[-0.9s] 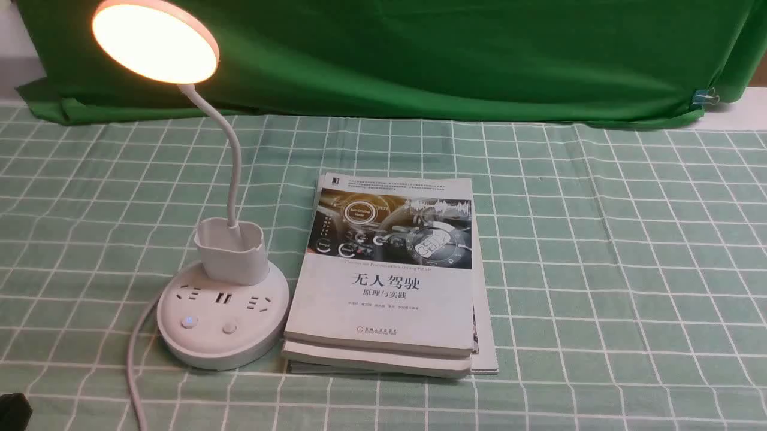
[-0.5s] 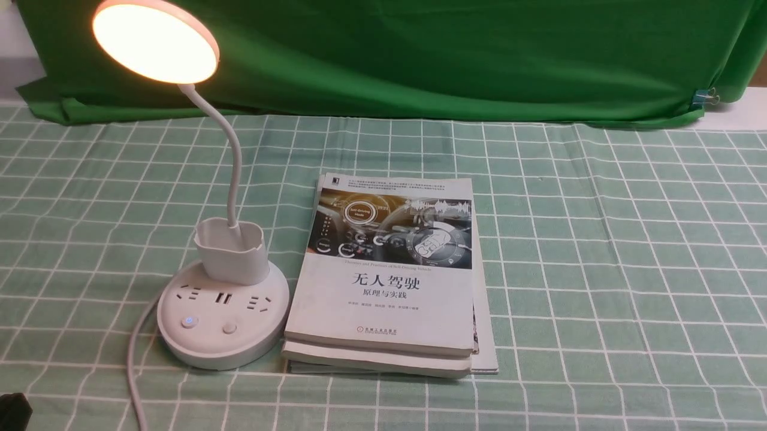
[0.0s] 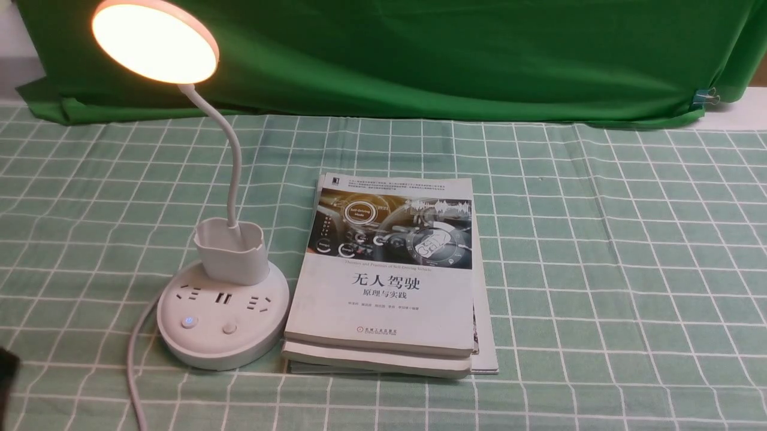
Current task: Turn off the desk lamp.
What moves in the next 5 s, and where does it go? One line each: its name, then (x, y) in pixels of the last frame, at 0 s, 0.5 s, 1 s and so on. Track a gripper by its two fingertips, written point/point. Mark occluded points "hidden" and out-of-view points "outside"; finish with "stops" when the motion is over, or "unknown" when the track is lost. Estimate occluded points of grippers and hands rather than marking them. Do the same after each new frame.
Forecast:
robot's left gripper: (8, 369)/(9, 369) (18, 347)/(18, 346) (116, 396)/(116, 396) (215, 366)/(216, 366) (230, 325)/(230, 325) (228, 331)/(229, 331) (230, 336)/(231, 336) (233, 318)/(233, 318) (234, 335)/(235, 335) stops

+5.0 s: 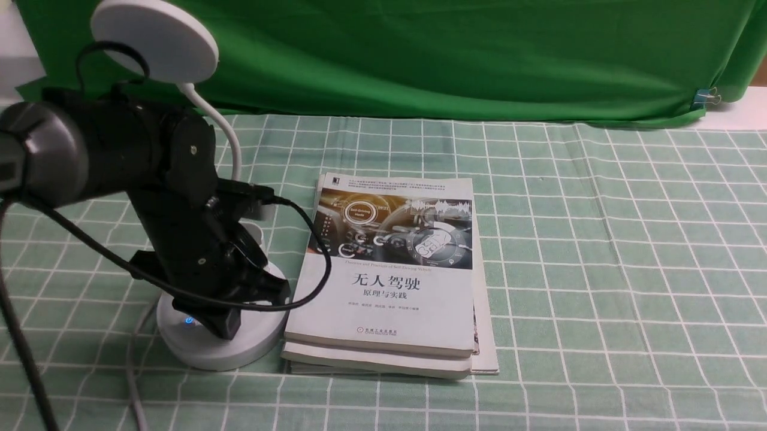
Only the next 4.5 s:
robot's left gripper: (232, 334)/(233, 334) (197, 344)/(198, 344) (125, 390)/(125, 390) (115, 390)/(117, 391) (31, 394)/(31, 394) (45, 415)/(45, 415) stops

